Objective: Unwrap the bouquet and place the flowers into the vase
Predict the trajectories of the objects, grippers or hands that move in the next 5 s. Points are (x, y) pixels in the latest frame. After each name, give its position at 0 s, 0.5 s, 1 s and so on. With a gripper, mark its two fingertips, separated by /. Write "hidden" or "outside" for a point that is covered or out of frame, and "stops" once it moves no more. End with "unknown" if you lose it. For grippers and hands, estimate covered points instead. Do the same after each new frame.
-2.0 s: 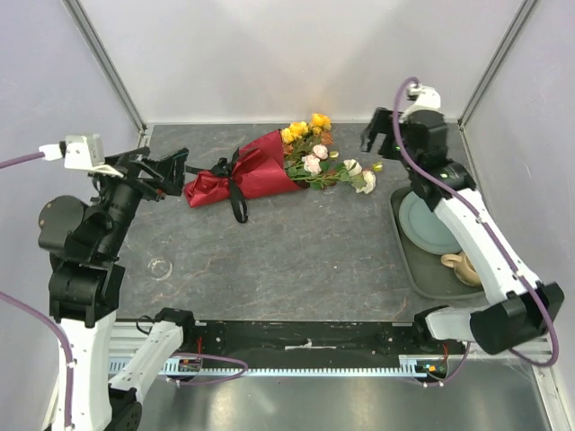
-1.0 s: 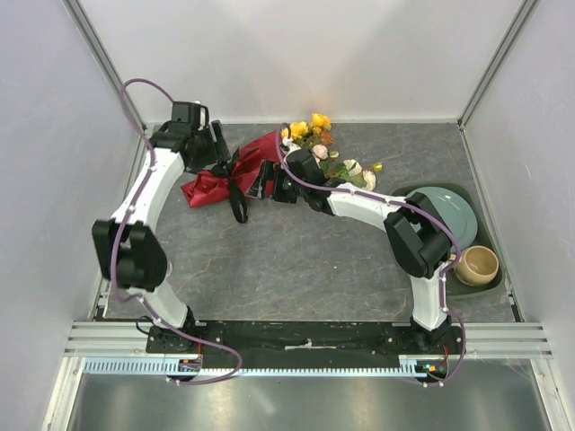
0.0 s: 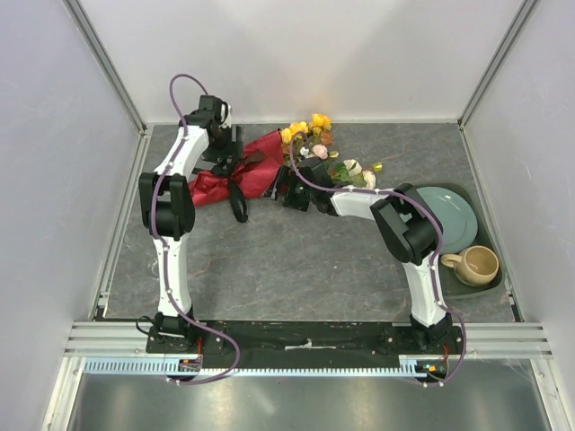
red wrapping paper: (246, 173) (258, 185) (278, 190) (283, 191) (283, 191) (285, 191) (285, 190) (277, 188) (277, 190) (279, 191) (285, 192)
black ribbon: (232, 181) (250, 200) (271, 208) (276, 209) (276, 209) (276, 209) (275, 209) (272, 205) (271, 207) (272, 208) (279, 210)
robot's left gripper: (219, 162)/(241, 162) (237, 196)/(256, 193) (267, 207)/(286, 202) (235, 206)/(255, 199) (231, 226)/(248, 218) (239, 230)/(255, 221) (241, 229)/(257, 222) (243, 237)/(256, 228) (242, 230)/(255, 222) (246, 211)/(260, 204) (259, 222)/(269, 217)
robot's right gripper: (264, 197)/(284, 204) (276, 190)/(296, 198) (306, 185)/(328, 192) (298, 180)/(325, 176) (250, 184)/(267, 176) (263, 192)/(273, 186) (266, 189)/(266, 189) (265, 173)/(265, 173) (270, 182)/(270, 182) (278, 184)/(278, 184) (286, 182)/(286, 182)

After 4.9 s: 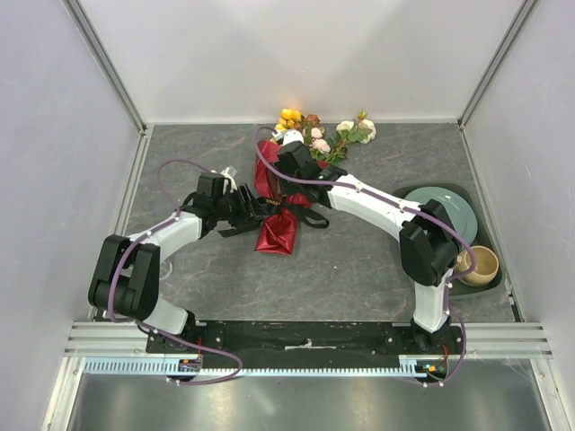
red wrapping paper: (285, 192) (287, 194) (290, 197) (290, 197) (290, 197) (290, 197) (290, 197) (291, 196) stops
black ribbon: (279, 210) (283, 211) (286, 213) (287, 213) (287, 213) (287, 213) (287, 213) (287, 212) (291, 209) (294, 210) (296, 211)
robot's left gripper: (258, 220)/(268, 215) (260, 226)/(271, 221) (257, 223)/(271, 219) (260, 225)/(268, 224) (254, 248)/(261, 237) (250, 241)/(251, 228) (257, 234)/(257, 224) (250, 229)/(250, 229) (238, 217)/(238, 217) (269, 217)/(280, 216) (285, 218)/(296, 218)
robot's right gripper: (285, 183)/(285, 183) (292, 184)/(292, 184) (294, 185)/(294, 185) (294, 185)/(294, 185) (293, 185)/(293, 185) (293, 184)/(293, 184) (290, 184)/(290, 184) (290, 184)/(290, 184) (305, 185)/(305, 185) (297, 192)/(297, 192) (293, 195)/(293, 195)

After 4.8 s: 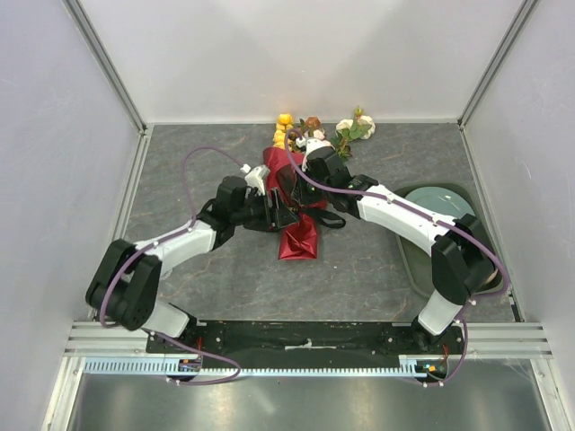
black ribbon: (296, 211) (296, 212) (301, 199) (307, 186) (319, 185) (328, 198) (320, 212) (314, 222) (315, 221) (315, 218) (311, 212)
robot's left gripper: (283, 219)/(297, 219) (282, 225)/(287, 225) (279, 230)/(284, 229) (279, 230)/(284, 229) (279, 231)/(284, 230) (274, 229)/(285, 227) (269, 216)/(286, 216) (278, 216)/(290, 217) (285, 217)/(288, 217) (281, 202)/(281, 202) (235, 191)/(235, 191)
robot's right gripper: (293, 195)/(293, 195) (288, 191)/(288, 191) (289, 147)/(289, 147) (330, 107)/(330, 107) (369, 97)/(369, 97) (419, 146)/(419, 146) (430, 197)/(430, 197) (401, 208)/(401, 208) (398, 210)/(398, 210) (408, 212)/(408, 212) (445, 209)/(445, 209)

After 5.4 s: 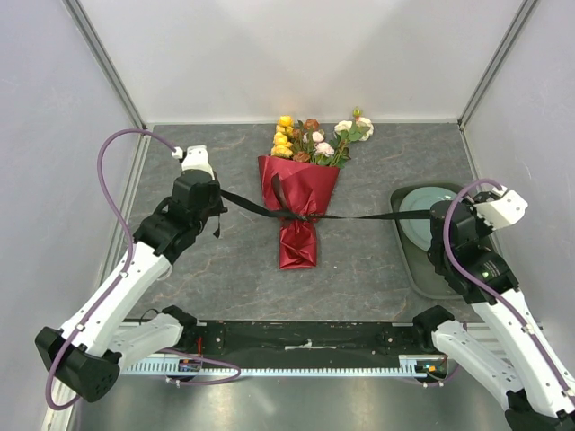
black ribbon: (310, 213) (310, 214) (293, 216) (272, 229) (277, 243) (290, 245) (304, 247) stops
robot's left gripper: (217, 194)/(217, 194) (276, 210)/(276, 210) (304, 271)/(304, 271) (299, 270)/(299, 270) (361, 236)/(361, 236) (342, 231)/(358, 244) (293, 209)/(302, 211) (290, 219)/(301, 223) (293, 223)/(301, 227) (298, 220)/(306, 225) (304, 221)/(308, 223)
robot's right gripper: (467, 207)/(467, 207) (401, 190)/(401, 190) (252, 142)/(252, 142) (228, 195)/(245, 192) (362, 153)/(393, 158) (368, 180)/(399, 185) (310, 224)/(329, 222) (308, 239)/(311, 239) (311, 244)/(312, 244) stops

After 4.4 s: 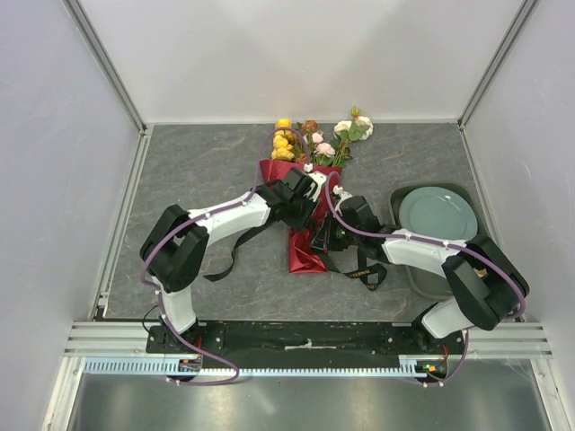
red wrapping paper: (305, 207) (305, 208) (305, 208) (307, 210) (308, 212) (310, 214) (311, 216) (312, 216) (314, 216) (315, 217) (329, 220)
black ribbon: (306, 249) (307, 250) (307, 251) (308, 249) (310, 247) (312, 245) (325, 230) (319, 202) (291, 163) (220, 158) (199, 143)
robot's left gripper: (299, 221)/(306, 226) (304, 220)/(308, 223) (306, 220)/(307, 221) (305, 218)/(305, 218) (297, 221)/(297, 221) (283, 224)/(283, 224) (295, 193)/(295, 193) (297, 156)/(297, 156) (255, 101)/(255, 101) (144, 75)/(144, 75) (149, 14)/(149, 14)
robot's right gripper: (312, 244)/(312, 244) (313, 245)/(314, 245) (315, 233)/(318, 233) (313, 234)/(313, 234) (321, 241)/(321, 241) (315, 236)/(317, 236) (311, 227)/(325, 226) (307, 208)/(331, 199) (305, 200)/(330, 187) (309, 199)/(335, 188) (308, 200)/(335, 188)

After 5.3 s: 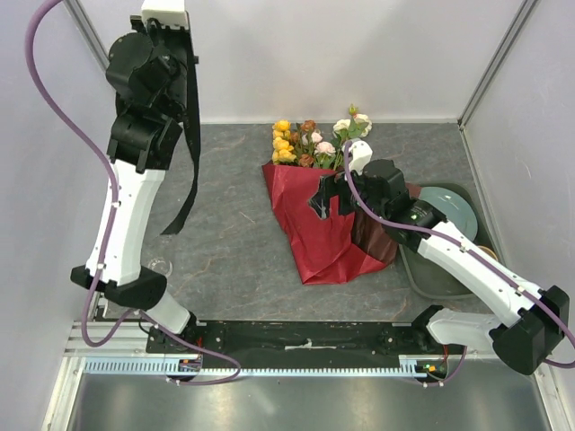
red wrapping paper: (336, 221) (336, 221) (336, 221) (336, 221) (336, 221) (336, 221) (336, 221) (329, 225) (316, 224) (325, 224) (318, 224)
black ribbon: (189, 135) (169, 131) (173, 165) (175, 178) stops
robot's left gripper: (170, 14)/(170, 14) (90, 9)/(90, 9) (123, 53)/(123, 53) (147, 103)/(147, 103) (135, 130)/(164, 127) (176, 147)/(202, 135) (257, 200)/(276, 200) (230, 193)/(249, 196) (220, 200)/(240, 202) (242, 208)/(261, 208) (231, 205)/(250, 207)
robot's right gripper: (309, 201)/(336, 190) (315, 206)/(342, 195) (313, 207)/(341, 196) (314, 208)/(341, 198) (320, 213)/(348, 209) (339, 212)/(365, 215) (337, 222)/(352, 224) (294, 227)/(301, 226) (238, 221)/(256, 219) (297, 208)/(319, 207) (248, 244)/(267, 238)

